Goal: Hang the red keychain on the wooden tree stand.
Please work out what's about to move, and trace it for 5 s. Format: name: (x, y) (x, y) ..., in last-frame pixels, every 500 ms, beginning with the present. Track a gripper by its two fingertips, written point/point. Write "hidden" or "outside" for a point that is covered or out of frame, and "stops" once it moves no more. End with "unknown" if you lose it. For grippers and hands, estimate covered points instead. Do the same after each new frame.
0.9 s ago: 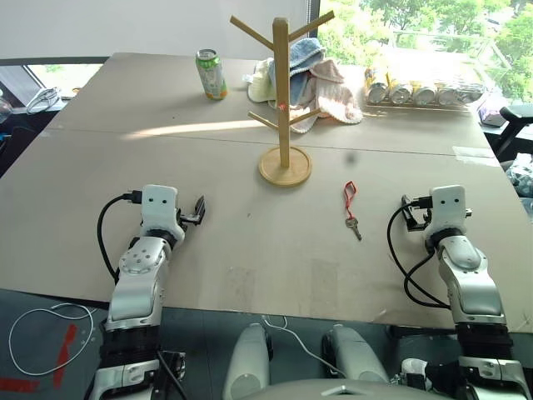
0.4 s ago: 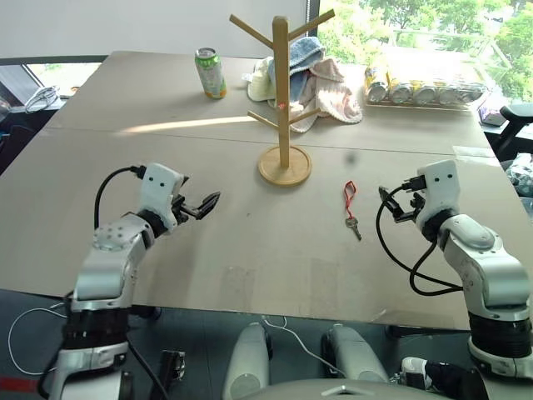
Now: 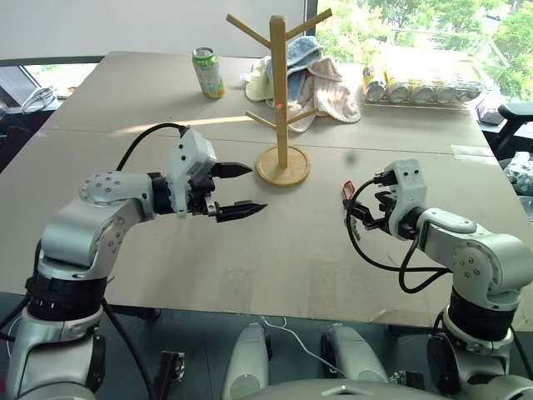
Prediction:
key with red loop keychain: (351, 211) (347, 209) (346, 209) (342, 209) (326, 165) (303, 126) (287, 130) (280, 131) (274, 127) (276, 128) (279, 129)
left gripper: (267, 205)/(252, 170) (274, 217)/(266, 177) (271, 218)/(262, 178) (270, 217)/(261, 177) (249, 174)/(231, 144) (223, 132)/(198, 113) (211, 121)/(185, 104) (209, 120)/(181, 102) (209, 119)/(181, 101) (210, 118)/(182, 99) (212, 117)/(184, 98)
right gripper: (344, 201)/(376, 194) (331, 209)/(361, 200) (325, 206)/(352, 198) (333, 206)/(343, 201) (323, 158)/(327, 154) (300, 118)/(304, 113) (283, 124)/(287, 119) (280, 128)/(284, 124) (282, 124)/(286, 120) (284, 121)/(288, 117) (286, 119)/(290, 115)

